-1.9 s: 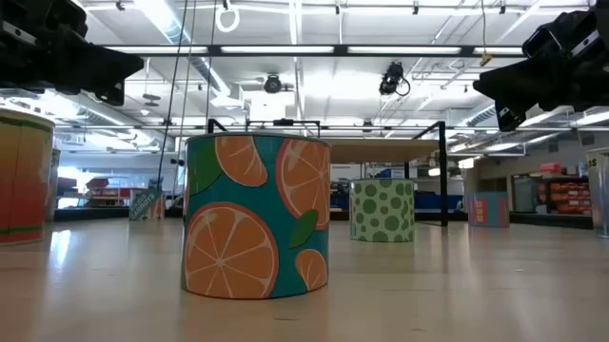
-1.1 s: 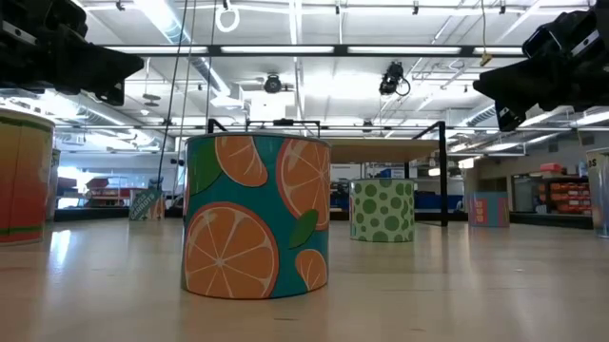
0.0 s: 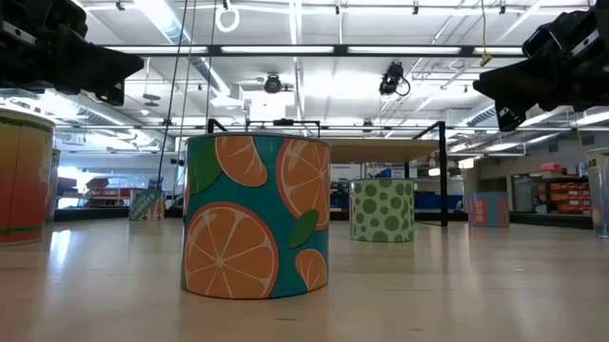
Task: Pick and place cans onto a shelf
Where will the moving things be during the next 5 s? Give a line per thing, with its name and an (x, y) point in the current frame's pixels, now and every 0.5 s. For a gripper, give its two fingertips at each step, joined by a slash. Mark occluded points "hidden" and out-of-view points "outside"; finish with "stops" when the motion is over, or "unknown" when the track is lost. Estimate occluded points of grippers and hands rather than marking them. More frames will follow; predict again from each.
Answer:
cream peaches can: (36, 186) (36, 186) (36, 186) (36, 186) (36, 186) (36, 186) (36, 186) (36, 186) (50, 187) (69, 188) (81, 176)
robot's left gripper: (141, 64)/(140, 63) (141, 64)/(140, 63) (141, 64)/(140, 63) (154, 22)/(154, 20) (124, 49)/(124, 47) (79, 91)/(85, 80) (38, 120)/(56, 112) (29, 137)/(43, 142) (19, 154)/(27, 160) (55, 169)/(72, 171) (81, 177)/(97, 177)

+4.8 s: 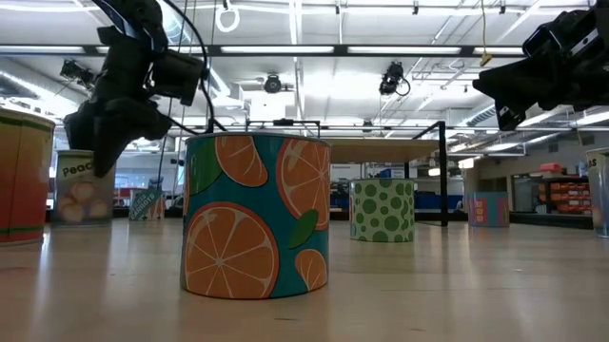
cream peaches can: (84, 188) (78, 157) (196, 90) (263, 78) (259, 92) (255, 106) (251, 120) (251, 120) (251, 120) (258, 124) (261, 124)
robot's left gripper: (80, 177)/(100, 177) (77, 147)/(92, 141) (194, 42)/(216, 15) (250, 80)/(267, 66) (240, 112)/(254, 105) (243, 114)/(259, 106) (252, 112)/(267, 103) (236, 72)/(255, 58) (226, 114)/(247, 107) (245, 116)/(266, 111) (239, 98)/(259, 92)
robot's right gripper: (478, 80)/(472, 87) (478, 80)/(472, 87) (478, 80)/(472, 87) (477, 80)/(471, 87) (462, 77)/(460, 83) (466, 52)/(464, 59) stops

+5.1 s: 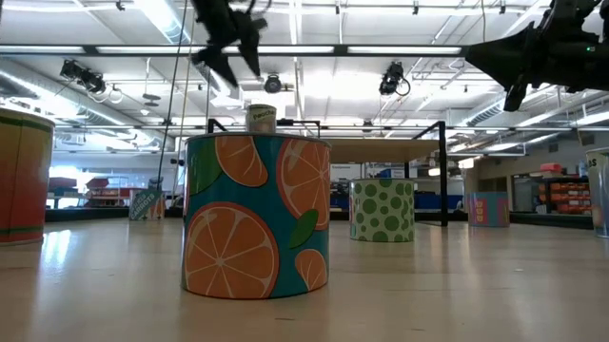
tall yellow and blue can: (605, 193) (605, 193) (605, 193) (605, 193) (605, 193) (605, 193) (592, 189) (517, 184) (380, 187) hidden hidden
robot's left gripper: (241, 85)/(261, 75) (286, 1)/outside outside outside outside outside outside outside outside outside outside
robot's right gripper: (466, 52)/(464, 59) (466, 52)/(464, 59) (470, 43)/(468, 52) (448, 55)/(449, 58) (526, 116)/(542, 117) (585, 156)/outside (592, 159)/(593, 159) (506, 144)/(506, 144) (368, 146)/(368, 146) (282, 138)/(282, 138) (265, 123)/(261, 122)

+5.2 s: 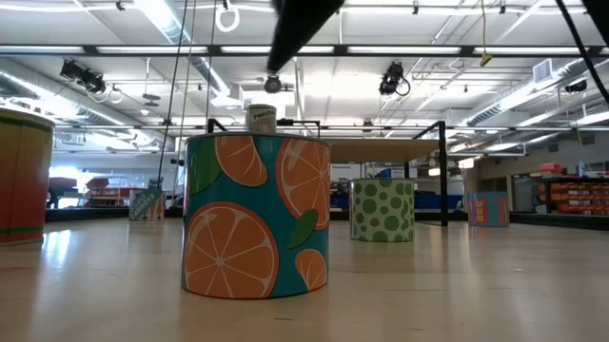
tall yellow and blue can: hidden hidden hidden hidden hidden (260, 63) (254, 70) (251, 95) (250, 107) (256, 104) (245, 112)
robot's left gripper: outside (183, 45)/(174, 4) (218, 137)/(229, 119) (251, 161)/(246, 155) (280, 172)/(282, 167) (273, 61)/(269, 39) (265, 71)/(262, 61) (261, 86)/(254, 79) (261, 103)/(255, 96) (263, 95)/(259, 91) (259, 98)/(256, 95)
robot's right gripper: (281, 66)/(278, 72) (358, 30)/(355, 39) outside/(385, 8) outside outside outside outside (350, 2)/(358, 12) (341, 8)/(351, 19) (340, 6)/(350, 18) (337, 4)/(350, 18)

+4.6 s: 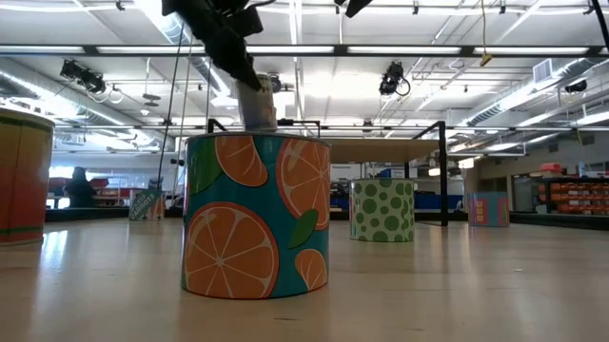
tall yellow and blue can: (257, 104) (246, 112) stops
robot's left gripper: (264, 93)/(260, 90) (259, 98)/(256, 95) (263, 95)/(262, 92) (262, 98)/(262, 96) (261, 99)/(260, 98) (262, 99)/(261, 96) (261, 98)/(262, 94) (240, 34)/(234, 2) outside outside outside
robot's right gripper: (339, 6)/(349, 18) (337, 4)/(349, 17) (337, 4)/(349, 17) (337, 4)/(350, 17) (335, 3)/(349, 17) (335, 2)/(349, 17) outside/(350, 13) outside outside outside/(239, 48) (296, 188)/(226, 187)

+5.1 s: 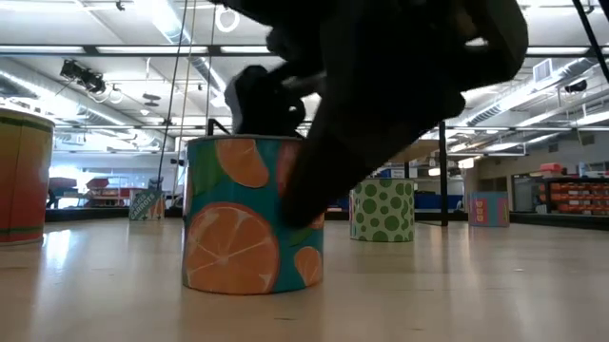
teal can with orange slices: (253, 214) (277, 176) (301, 138) (318, 111) (305, 127) (303, 132) (304, 134) (305, 137) (297, 136) stops
robot's right gripper: (301, 212)/(232, 203) (283, 65)/(248, 97) (306, 71)/(323, 83) (305, 109)/(324, 116) (293, 121)/(314, 125) (288, 121)/(311, 126) (315, 113)/(332, 113) (322, 127)/(339, 123) (313, 124)/(330, 124) (317, 100)/(330, 105) (401, 24)/(375, 60)

